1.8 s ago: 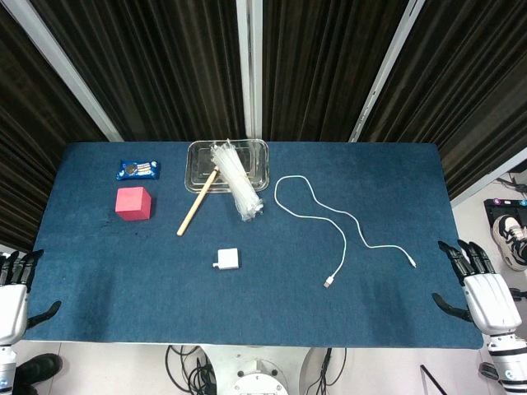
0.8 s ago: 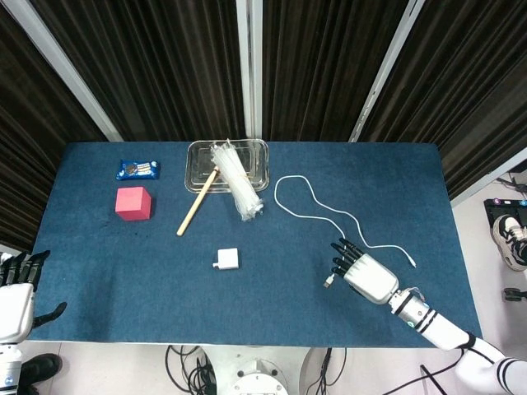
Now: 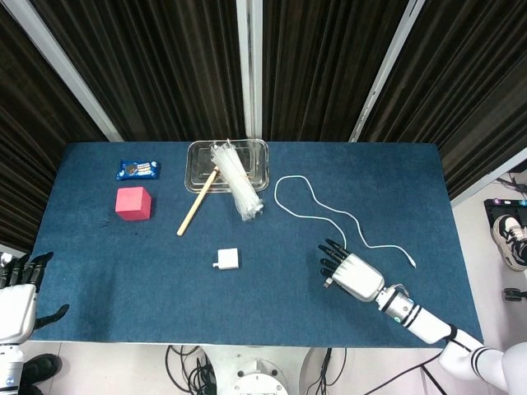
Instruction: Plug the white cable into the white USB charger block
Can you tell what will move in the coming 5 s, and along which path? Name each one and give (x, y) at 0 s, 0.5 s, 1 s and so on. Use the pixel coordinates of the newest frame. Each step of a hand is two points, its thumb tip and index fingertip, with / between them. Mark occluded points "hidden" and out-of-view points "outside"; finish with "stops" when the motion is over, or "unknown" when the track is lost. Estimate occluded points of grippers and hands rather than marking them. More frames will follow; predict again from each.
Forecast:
left robot hand: (68, 305)/(53, 253) (68, 305)/(53, 252) (76, 300)/(65, 246) (114, 281)/(122, 228) (185, 274)/(203, 232) (212, 277)/(232, 241) (221, 281)/(239, 248) (220, 278)/(237, 246) (219, 274)/(235, 244) (222, 271)/(233, 239) (225, 265)/(231, 231)
right robot hand: (332, 281)/(321, 272) (332, 280)/(321, 271) (333, 278)/(323, 269) (341, 272)/(333, 261) (352, 254)/(346, 243) (362, 249)/(356, 239) (366, 251)/(360, 241) (368, 252)/(362, 242) (369, 253)/(364, 243) (350, 258)/(344, 247) (315, 254)/(309, 241)

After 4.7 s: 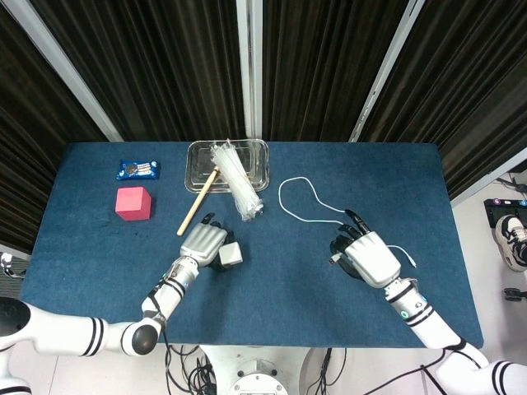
white USB charger block: (230, 254) (229, 246) (235, 242) (239, 242) (244, 243) (246, 243) (247, 242) (246, 241) stops
white USB cable: (336, 217) (328, 215) (322, 213) stops
left robot hand: (224, 269)/(232, 236) (226, 263)/(231, 228) (231, 258)/(233, 225) (235, 258)/(239, 225) (239, 260)/(244, 225) (241, 260)/(247, 225) (242, 259)/(248, 225) (243, 258)/(249, 224) (243, 255)/(249, 221) stops
right robot hand: (338, 261)/(331, 249) (301, 249)/(295, 236) (272, 246)/(267, 231) (267, 243)/(263, 229) (267, 242)/(262, 228) (266, 243)/(261, 229) (265, 243)/(261, 229) (265, 241)/(261, 228) (266, 240)/(263, 227) (265, 241)/(261, 228) (264, 242)/(259, 228)

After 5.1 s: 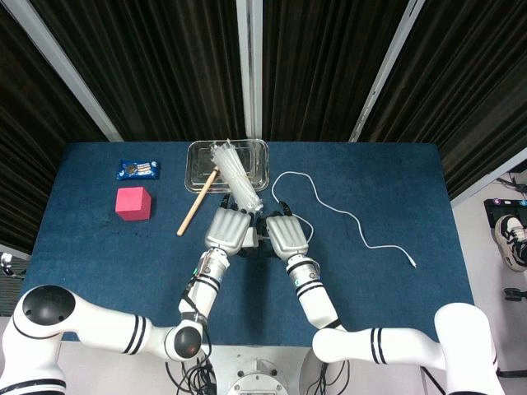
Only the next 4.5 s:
white USB charger block: (248, 238) (248, 236) (246, 235) (245, 236) (246, 238) (245, 239) (244, 240) (241, 239) (231, 240) (235, 244)
left robot hand: (245, 254)/(253, 220) (245, 253)/(252, 218) (244, 252)/(250, 217) (243, 253)/(249, 217) (245, 255)/(251, 220) (245, 255)/(251, 221) (244, 256)/(251, 221) (240, 255)/(247, 220) (223, 254)/(231, 216) (204, 243)/(209, 199)
right robot hand: (263, 242)/(259, 228) (265, 239)/(260, 225) (267, 239)/(263, 226) (269, 239)/(266, 226) (267, 241)/(264, 228) (266, 241)/(262, 229) (265, 243)/(261, 230) (271, 241)/(267, 223) (306, 237)/(300, 193) (338, 231)/(334, 185)

